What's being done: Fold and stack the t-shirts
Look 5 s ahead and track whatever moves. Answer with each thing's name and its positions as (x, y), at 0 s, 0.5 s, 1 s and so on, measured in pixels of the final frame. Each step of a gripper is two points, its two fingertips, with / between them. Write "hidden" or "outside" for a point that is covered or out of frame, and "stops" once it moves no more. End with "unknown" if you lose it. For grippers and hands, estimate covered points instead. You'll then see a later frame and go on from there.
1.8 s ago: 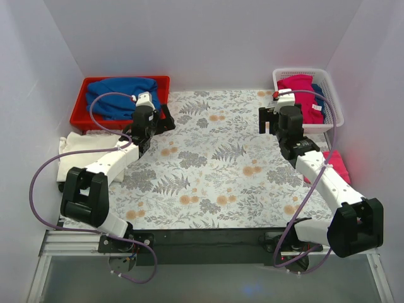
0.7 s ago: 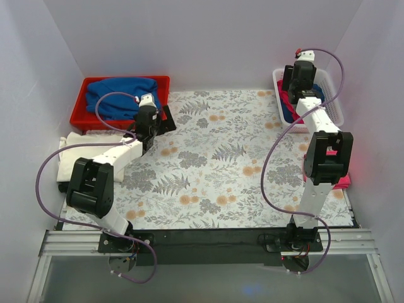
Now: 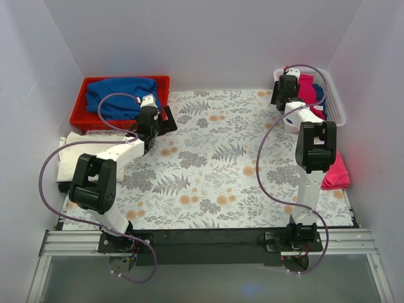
magenta t-shirt: (303, 97) (304, 97) (302, 96) (300, 96) (298, 96) (296, 97) (288, 85) (280, 72) (268, 67) (250, 113) (233, 157)
white plastic basket: (310, 100) (311, 100) (309, 101) (308, 101) (307, 102) (305, 103) (303, 103) stops
crumpled navy t-shirt: (305, 105) (306, 105) (304, 105) (303, 106) (302, 106) (300, 107) (298, 108) (296, 108) stops
robot's left gripper: (155, 128)/(175, 122) (157, 130)/(176, 124) (157, 129)/(177, 124) (157, 129)/(177, 124) (157, 129)/(177, 124) (158, 129)/(177, 124) (159, 129)/(178, 124) (160, 129)/(179, 124) (161, 131)/(180, 125) (159, 133)/(177, 126) (152, 135)/(170, 126)
robot's right gripper: (279, 99)/(290, 101) (279, 100)/(290, 102) (283, 95)/(296, 98) (289, 96)/(302, 100) (293, 100)/(306, 104) (299, 105)/(299, 105) (286, 95)/(286, 95) (286, 69)/(286, 69) (279, 31)/(279, 31) (242, 35)/(242, 35) (261, 107)/(261, 107)

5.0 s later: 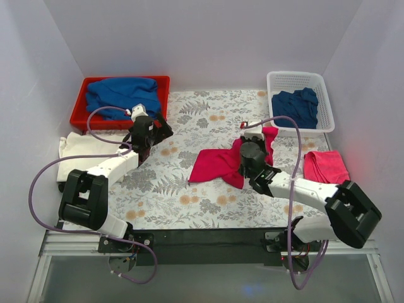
magenta t-shirt: (234, 159) (235, 160) (237, 161) (237, 161) (237, 161) (237, 161) (231, 158) (217, 151) (201, 142) (192, 140) (183, 152)
robot's left gripper: (152, 137)/(170, 127) (164, 149)/(182, 142) (183, 179)/(201, 178) (182, 178)/(197, 178) (190, 183)/(200, 183) (192, 182)/(196, 182) (190, 176)/(192, 176) (167, 130)/(169, 129) (128, 110)/(130, 109) (109, 101)/(111, 100) (126, 98)/(128, 97)
robot's right gripper: (263, 133)/(263, 133) (264, 144)/(264, 144) (265, 152)/(265, 152) (264, 154)/(264, 154) (265, 155)/(265, 155) (265, 155)/(265, 155) (265, 156)/(265, 156) (268, 141)/(268, 141) (278, 130)/(278, 130) (273, 142)/(273, 142) (262, 155)/(277, 157)

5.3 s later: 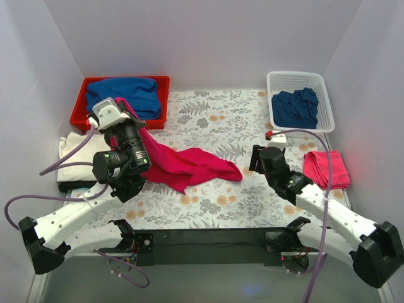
magenta t-shirt: (172, 159) (174, 162) (175, 163) (175, 163) (176, 164) (177, 164) (177, 164) (177, 164) (177, 163) (180, 161) (186, 157)
robot's left gripper: (119, 100)/(121, 98) (127, 108)/(129, 107) (127, 113)/(128, 112) (126, 113)/(127, 112) (127, 114)/(129, 113) (130, 115)/(132, 114) (134, 119)/(135, 118) stops
robot's right gripper: (252, 158)/(267, 159) (227, 162)/(237, 159) (217, 167)/(223, 165) (222, 170)/(222, 170) (233, 183)/(233, 183) (214, 154)/(220, 152) (211, 161)/(217, 158) (211, 161)/(217, 158) (209, 157)/(214, 154) (213, 155)/(213, 155) (229, 135)/(229, 135)

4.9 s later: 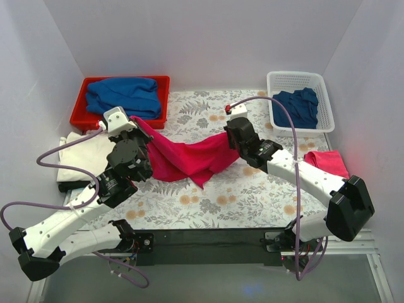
magenta t-shirt: (186, 157) (188, 158) (189, 158) (189, 158) (189, 158) (189, 158) (188, 157) (186, 154) (181, 150) (192, 162) (207, 176)
robot's left gripper: (132, 118)/(134, 117) (132, 118)/(134, 117) (132, 118)/(134, 117) (132, 118)/(134, 117) (132, 118)/(134, 117) (132, 119)/(134, 118) (132, 119)/(134, 118) (130, 118)/(132, 117) (82, 98)/(84, 97) (104, 83)/(106, 82) (142, 118)/(143, 117)
robot's right gripper: (233, 134)/(233, 134) (233, 153)/(236, 152) (234, 155)/(238, 154) (240, 152)/(242, 151) (239, 153)/(242, 152) (239, 158)/(239, 158) (241, 149)/(241, 149) (254, 133)/(254, 133) (294, 117)/(294, 117) (307, 119)/(307, 119) (287, 141)/(287, 141)

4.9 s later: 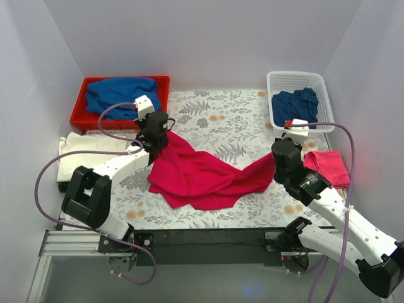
magenta t-shirt: (207, 176) (203, 174) (200, 171) (198, 170) (198, 170) (198, 170) (198, 170) (199, 170) (206, 167) (209, 148) (207, 123)
robot's left gripper: (145, 120)/(146, 119) (160, 103)/(161, 102) (153, 103)/(171, 97) (146, 151)/(154, 146) (143, 176)/(148, 172) (142, 185)/(147, 180) (146, 191)/(153, 186) (149, 190)/(150, 189) (144, 144)/(145, 143) (116, 84)/(117, 82) (94, 39)/(95, 37)
robot's right gripper: (286, 142)/(286, 142) (285, 141)/(285, 141) (278, 144)/(278, 144) (273, 148)/(273, 148) (271, 152)/(271, 152) (271, 153)/(271, 153) (272, 155)/(272, 155) (272, 156)/(272, 156) (280, 143)/(280, 143) (305, 114)/(305, 114) (350, 60)/(350, 60)

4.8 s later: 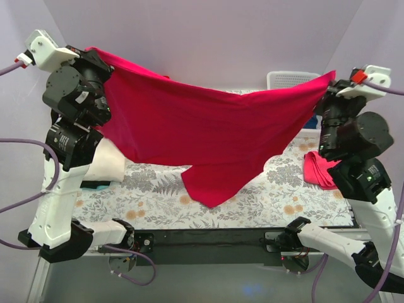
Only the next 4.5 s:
magenta t-shirt: (205, 128) (211, 112) (218, 97) (224, 82) (218, 106) (210, 133) (221, 77) (215, 95) (209, 131) (208, 139)
robot's left gripper: (92, 50)/(93, 48) (126, 46)/(127, 45) (125, 52)/(126, 51) (123, 39)/(124, 38) (87, 29)/(88, 27) (122, 45)/(123, 44) (125, 26)/(126, 25) (113, 79)/(114, 78) (136, 175)/(137, 174) (133, 180)/(134, 178)
robot's right gripper: (333, 80)/(333, 80) (336, 50)/(336, 50) (317, 20)/(317, 20) (331, 23)/(331, 23) (389, 36)/(389, 36) (324, 36)/(324, 36) (314, 15)/(314, 15) (304, 101)/(304, 101) (281, 174)/(281, 174) (291, 178)/(291, 178)

